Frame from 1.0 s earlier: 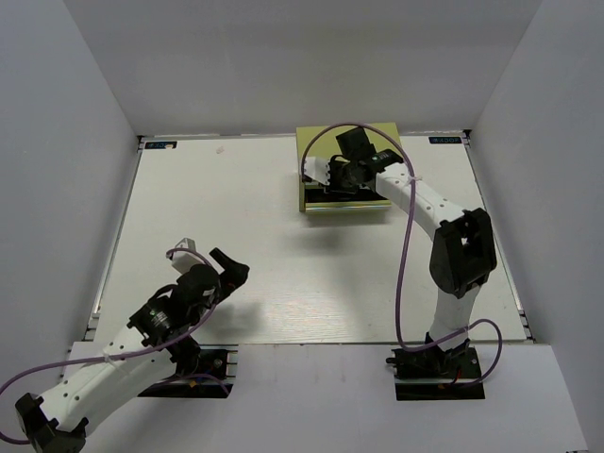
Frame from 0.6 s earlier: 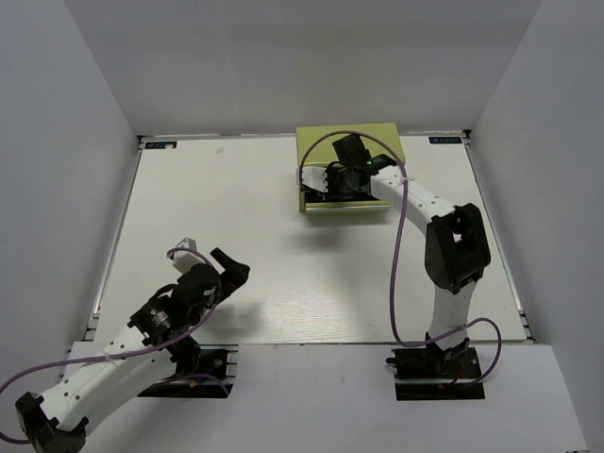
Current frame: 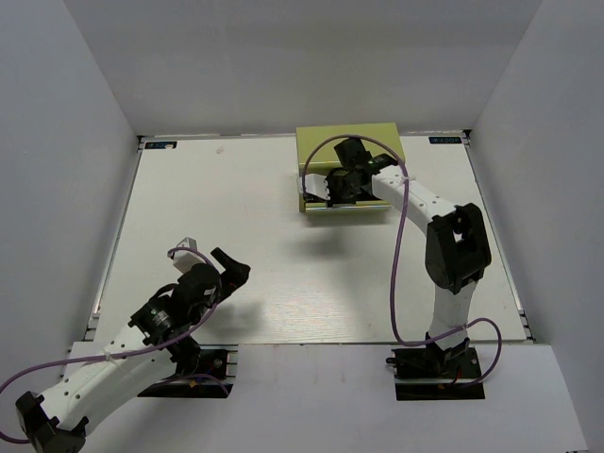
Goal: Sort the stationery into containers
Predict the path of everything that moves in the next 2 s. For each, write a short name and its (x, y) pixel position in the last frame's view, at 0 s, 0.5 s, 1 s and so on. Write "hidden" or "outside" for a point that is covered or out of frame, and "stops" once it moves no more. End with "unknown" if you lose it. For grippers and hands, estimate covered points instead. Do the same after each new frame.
green drawer with silver handle: (347, 196) (347, 194) (347, 188) (345, 180) (345, 178)

